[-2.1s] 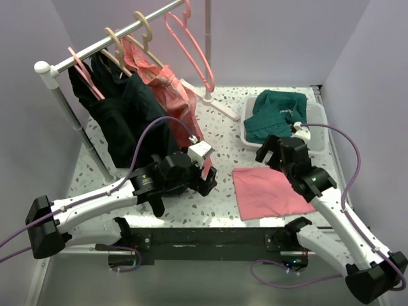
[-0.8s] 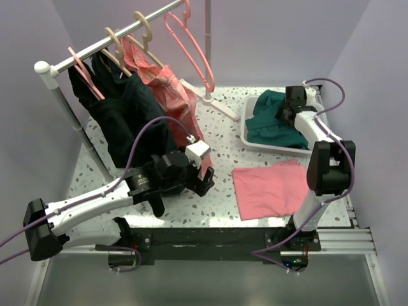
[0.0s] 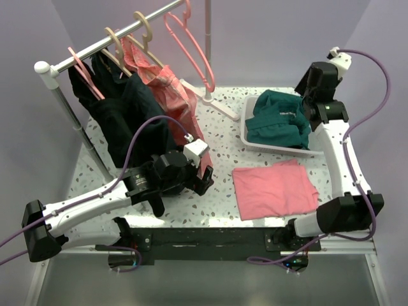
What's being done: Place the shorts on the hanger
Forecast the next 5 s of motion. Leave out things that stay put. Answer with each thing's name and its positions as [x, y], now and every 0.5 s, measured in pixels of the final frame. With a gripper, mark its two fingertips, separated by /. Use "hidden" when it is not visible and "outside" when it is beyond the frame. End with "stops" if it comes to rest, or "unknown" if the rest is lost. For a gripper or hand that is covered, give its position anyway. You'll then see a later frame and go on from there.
teal shorts: [277, 121] [277, 121] [277, 121] [284, 117] [298, 109] [296, 111] [291, 111] [291, 111] [289, 113] [283, 113] [282, 113]
robot's left gripper: [195, 167]/[213, 182] [194, 168]/[212, 182] [194, 168]/[211, 182] [193, 167]/[212, 181] [206, 152]/[224, 165] [257, 158]/[273, 170] [252, 152]/[268, 155] [262, 157]/[277, 159] [255, 154]/[255, 154] [203, 104]/[203, 104] [207, 98]/[207, 98]
robot's right gripper: [306, 84]/[318, 91] [292, 116]/[308, 121] [305, 112]/[305, 112] [313, 79]/[313, 79] [347, 47]/[348, 47] [327, 52]/[327, 52] [324, 54]/[325, 54] [325, 54]/[325, 54] [334, 58]/[334, 58] [360, 63]/[361, 63] [379, 69]/[380, 69]

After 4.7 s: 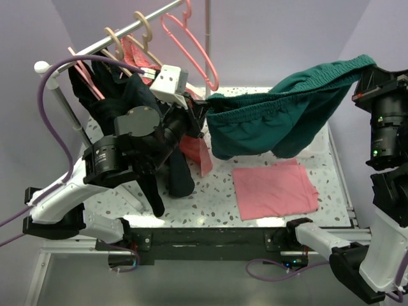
teal shorts: [280, 113] [282, 113] [274, 150] [260, 170] [252, 183] stops
robot's left gripper: [209, 102]/[209, 102] [199, 88]/[199, 88] [205, 104]/[205, 104] [200, 167]/[200, 167] [204, 170]/[204, 170] stops
robot's right gripper: [371, 63]/[371, 64] [386, 69]/[387, 69] [338, 82]/[339, 82] [266, 155]/[282, 162] [248, 118]/[265, 120] [221, 60]/[240, 56] [197, 65]/[213, 58] [201, 67]/[211, 63] [202, 67]/[205, 65] [203, 63]/[204, 63] [208, 61]/[209, 61]

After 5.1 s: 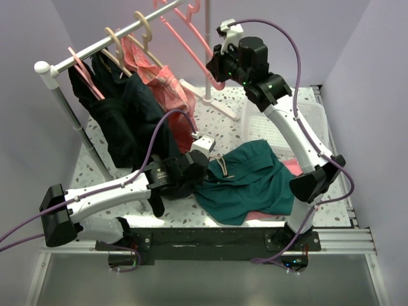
pink plastic hanger: [191, 38] [214, 57] [271, 125] [267, 159] [256, 174] [254, 176] [252, 176] [246, 176] [233, 174] stops
robot's left gripper: [204, 171]/[204, 171] [203, 170]/[203, 170] [196, 172]/[196, 172] [201, 164]/[201, 164] [197, 156]/[197, 156] [198, 157]/[198, 157] [198, 155]/[198, 155] [201, 156]/[201, 156] [211, 161]/[211, 161] [206, 154]/[218, 166] [215, 147]/[232, 162]
robot's right gripper: [209, 64]/[210, 64] [231, 85]/[232, 85] [290, 162]/[291, 162] [289, 188]/[289, 188] [280, 200]/[281, 200] [280, 203]/[281, 202] [279, 204]/[279, 203] [275, 202]/[275, 201] [263, 197]/[264, 197] [256, 200]/[257, 200] [256, 199]/[256, 199]

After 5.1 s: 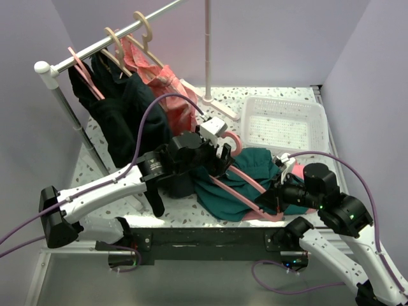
pink plastic hanger: [230, 175] [230, 174] [227, 174] [223, 176] [221, 176] [221, 175] [222, 171] [224, 162] [221, 158] [218, 157] [214, 157]
robot's left gripper: [218, 147]/[234, 159] [226, 152]/[236, 158] [229, 155]/[232, 157] [226, 158]/[229, 160] [223, 158]/[226, 160] [222, 156]/[225, 158] [223, 153]/[226, 155] [222, 143]/[226, 145] [216, 137]/[220, 138] [207, 135]/[211, 135] [203, 135]/[207, 135]
robot's right gripper: [256, 199]/[256, 199] [255, 198]/[256, 198] [256, 187]/[269, 182] [253, 168]/[269, 167] [253, 174]/[269, 176] [248, 165]/[261, 167] [249, 170]/[260, 172] [259, 166]/[260, 166] [282, 177]/[282, 177] [285, 173]/[285, 173] [281, 177]/[282, 177]

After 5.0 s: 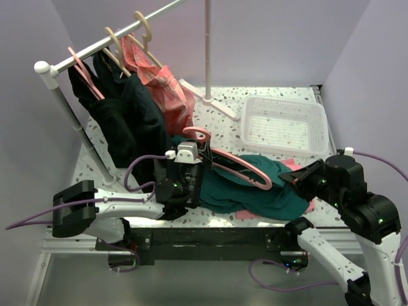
teal shorts: [240, 183] [232, 180] [227, 180] [226, 180] [226, 180] [226, 180] [226, 180] [228, 179] [231, 177] [232, 177] [243, 172]
pink plastic hanger: [214, 157] [214, 160] [216, 158] [216, 164] [214, 166] [214, 163] [214, 162] [215, 159] [217, 154] [220, 156] [227, 134]
robot's left gripper: [203, 135]/[207, 135] [205, 137]/[209, 138] [204, 138]/[208, 138] [208, 144]/[212, 145] [208, 146]/[212, 147] [205, 143]/[209, 144] [205, 142]/[209, 143] [206, 138]/[210, 139] [205, 131]/[209, 132] [208, 133]/[212, 134] [228, 118]/[232, 119]
robot's right gripper: [282, 176]/[282, 177] [273, 189]/[273, 190] [270, 186]/[281, 194] [264, 177]/[273, 179] [254, 174]/[263, 176] [249, 179]/[259, 179] [250, 179]/[259, 180] [256, 171]/[257, 171] [268, 184]/[268, 184] [266, 183]/[266, 183] [268, 140]/[268, 140]

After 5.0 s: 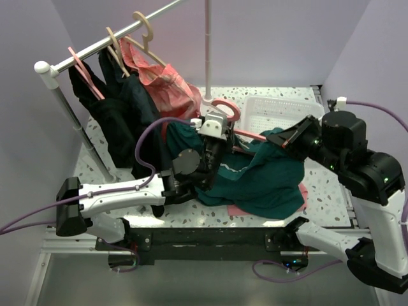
teal shorts: [244, 171] [271, 159] [270, 167] [265, 173] [255, 181] [255, 181] [255, 180] [256, 179] [261, 170] [267, 160] [280, 147]
pink plastic hanger: [228, 132] [250, 119] [255, 126] [250, 134] [241, 146] [244, 148] [249, 145] [255, 142] [277, 128] [293, 119] [304, 103]
robot's left gripper: [230, 117]/[234, 118] [255, 103]/[260, 104] [268, 122]/[272, 124] [260, 116]/[264, 117] [252, 136]/[256, 138] [256, 138]/[259, 140] [263, 136]/[266, 138] [270, 133]/[272, 135] [261, 115]/[277, 126] [239, 98]/[255, 101] [207, 118]/[218, 118]
robot's right gripper: [269, 137]/[269, 137] [290, 102]/[291, 102] [301, 110]/[301, 110] [287, 129]/[307, 135] [277, 160]/[300, 157] [273, 178]/[291, 171] [277, 178]/[286, 174] [283, 179]/[284, 179] [299, 168]/[301, 168] [308, 161]/[310, 160] [316, 145]/[319, 145]

